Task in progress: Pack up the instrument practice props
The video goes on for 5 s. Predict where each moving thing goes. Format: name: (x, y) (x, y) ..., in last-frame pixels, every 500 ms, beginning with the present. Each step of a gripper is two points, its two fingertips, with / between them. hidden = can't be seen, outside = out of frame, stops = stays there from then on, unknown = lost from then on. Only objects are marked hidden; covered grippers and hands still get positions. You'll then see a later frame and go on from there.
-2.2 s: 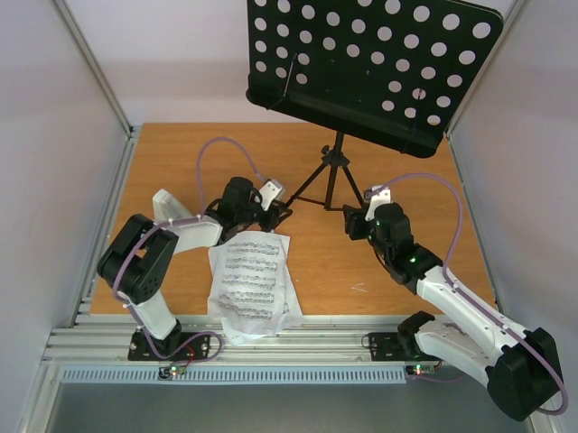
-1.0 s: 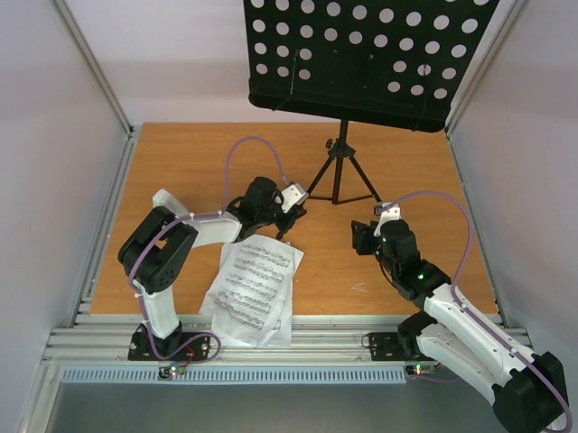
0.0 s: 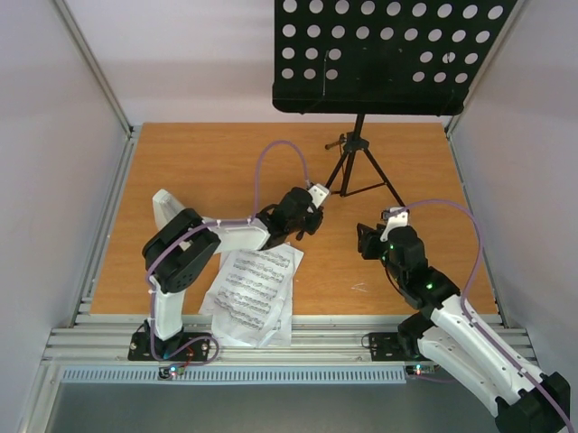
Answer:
black perforated music stand: (379, 69) (385, 76) (384, 86) (384, 88) (381, 91) (379, 94) (372, 103) (369, 109) (365, 114) (361, 120) (361, 120)
robot's left gripper: (320, 206)/(323, 209) (332, 225)/(335, 227) (330, 241)/(345, 248) (293, 224)/(326, 236) (282, 227)/(314, 238) (275, 226)/(307, 238) (269, 226)/(302, 239) (280, 219)/(309, 235) (307, 184)/(329, 202) (321, 184)/(334, 202) (326, 185)/(334, 199)
robot's right gripper: (358, 222)/(376, 222) (361, 220)/(380, 220) (362, 183)/(384, 181) (350, 148)/(370, 141) (354, 141)/(366, 135) (353, 139)/(359, 136) (343, 151)/(348, 147) (330, 162)/(334, 157) (322, 172)/(335, 155) (338, 187)/(361, 166) (346, 205)/(371, 186)

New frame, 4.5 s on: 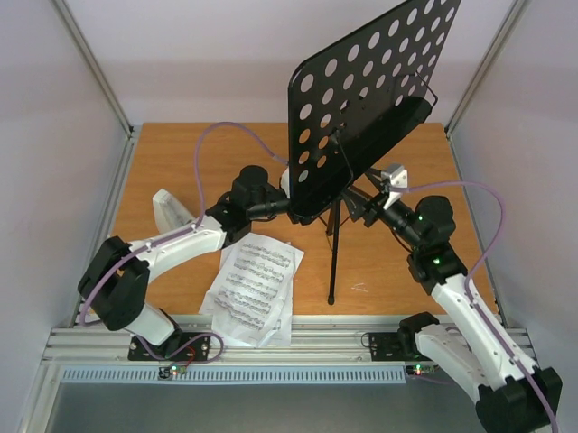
robot's left gripper: (321, 184)/(334, 202) (326, 185)/(334, 199) (328, 187)/(332, 195) (327, 187)/(332, 193) (326, 189)/(332, 191) (326, 191)/(331, 191) (297, 188)/(321, 199) (304, 190)/(318, 212) (322, 187)/(333, 206) (322, 185)/(334, 204) (324, 185)/(332, 198)
robot's right gripper: (339, 188)/(362, 167) (346, 205)/(371, 187) (345, 206)/(370, 188) (345, 207)/(369, 189) (349, 210)/(374, 193) (355, 210)/(382, 196) (357, 211)/(384, 197) stops

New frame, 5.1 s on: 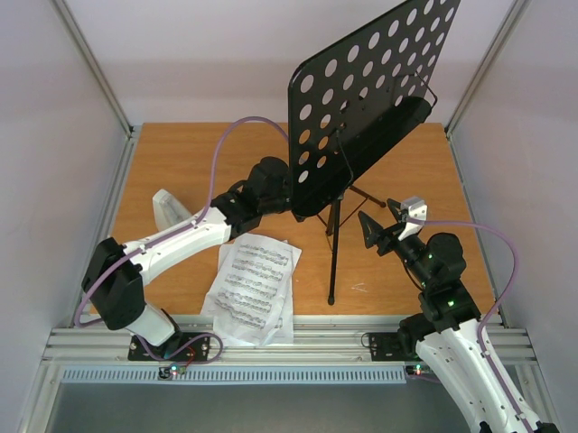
robot's left gripper: (325, 186)/(332, 197) (327, 187)/(331, 193) (323, 187)/(328, 191) (319, 189)/(324, 190) (316, 190)/(324, 190) (293, 187)/(308, 204) (312, 187)/(321, 208) (319, 182)/(325, 199) stops

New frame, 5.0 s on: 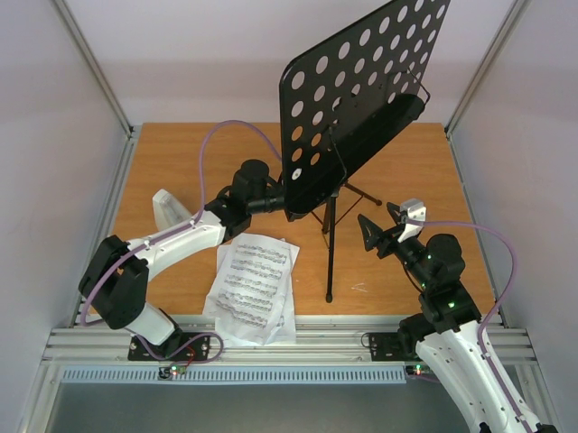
black perforated music stand: (351, 115) (352, 114) (352, 114) (350, 113) (343, 110) (335, 104) stops
robot's left gripper: (322, 183)/(328, 198) (321, 181)/(328, 197) (323, 182)/(327, 192) (323, 183)/(327, 191) (317, 181)/(321, 185) (314, 178)/(318, 179) (313, 177)/(318, 177) (291, 165)/(307, 170) (297, 199)/(312, 212) (306, 224)/(320, 236) (305, 225)/(320, 237)
robot's right gripper: (358, 215)/(386, 202) (358, 215)/(386, 202) (358, 215)/(386, 202) (358, 215)/(386, 202) (358, 215)/(386, 202) (358, 215)/(386, 202) (359, 215)/(387, 201) (359, 215)/(387, 201) (343, 184)/(367, 169) (326, 166)/(344, 151) (318, 160)/(333, 146)

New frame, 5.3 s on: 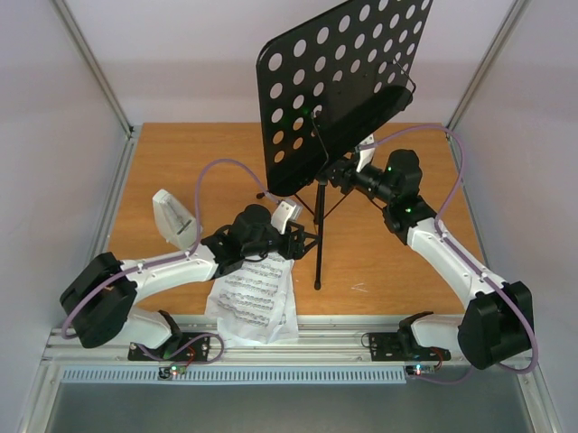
black perforated music stand: (332, 100) (332, 100) (332, 98) (346, 99) (360, 100) (372, 92) (378, 87) (381, 84) (382, 84) (384, 84) (401, 85)
robot's left gripper: (305, 228)/(320, 239) (305, 228)/(320, 239) (304, 228)/(320, 239) (305, 231)/(321, 241) (324, 235)/(339, 249) (322, 234)/(338, 248) (327, 238)/(342, 252) (327, 238)/(343, 253) (324, 261)/(339, 275) (333, 274)/(336, 277) (335, 271)/(337, 274)
robot's right gripper: (316, 157)/(327, 146) (315, 157)/(324, 148) (317, 157)/(321, 152) (319, 157)/(323, 152) (333, 157)/(339, 153) (339, 155)/(346, 152) (346, 156)/(353, 153) (349, 154)/(356, 152) (349, 154)/(356, 152) (349, 154)/(356, 152) (357, 154)/(364, 152)

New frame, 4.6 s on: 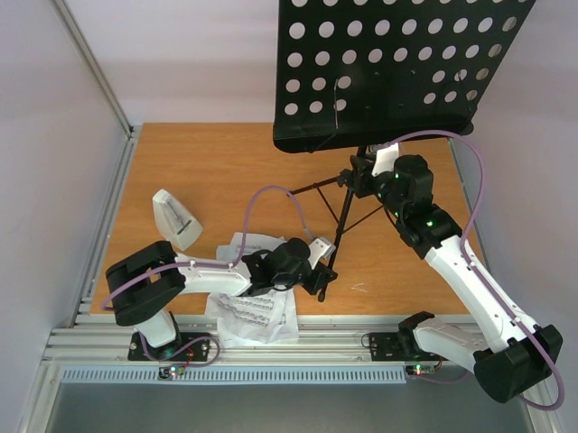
black perforated music stand: (385, 84) (406, 86) (406, 85) (412, 86) (411, 87) (401, 89) (390, 91) (388, 97) (378, 98) (374, 99) (378, 114)
robot's left gripper: (334, 273)/(336, 275) (336, 269)/(338, 271) (337, 265)/(339, 268) (346, 269)/(348, 272) (349, 285)/(350, 287) (354, 282)/(356, 284) (356, 284)/(358, 285) (353, 294)/(355, 295) (351, 290)/(353, 290) (354, 279)/(356, 279) (360, 273)/(363, 274)
robot's right gripper: (350, 154)/(357, 152) (359, 153)/(367, 151) (359, 157)/(366, 155) (368, 151)/(376, 149) (371, 162)/(378, 161) (363, 156)/(370, 155) (366, 153)/(374, 152) (365, 168)/(372, 168) (360, 167)/(367, 167) (362, 161)/(369, 161) (365, 161)/(372, 162)

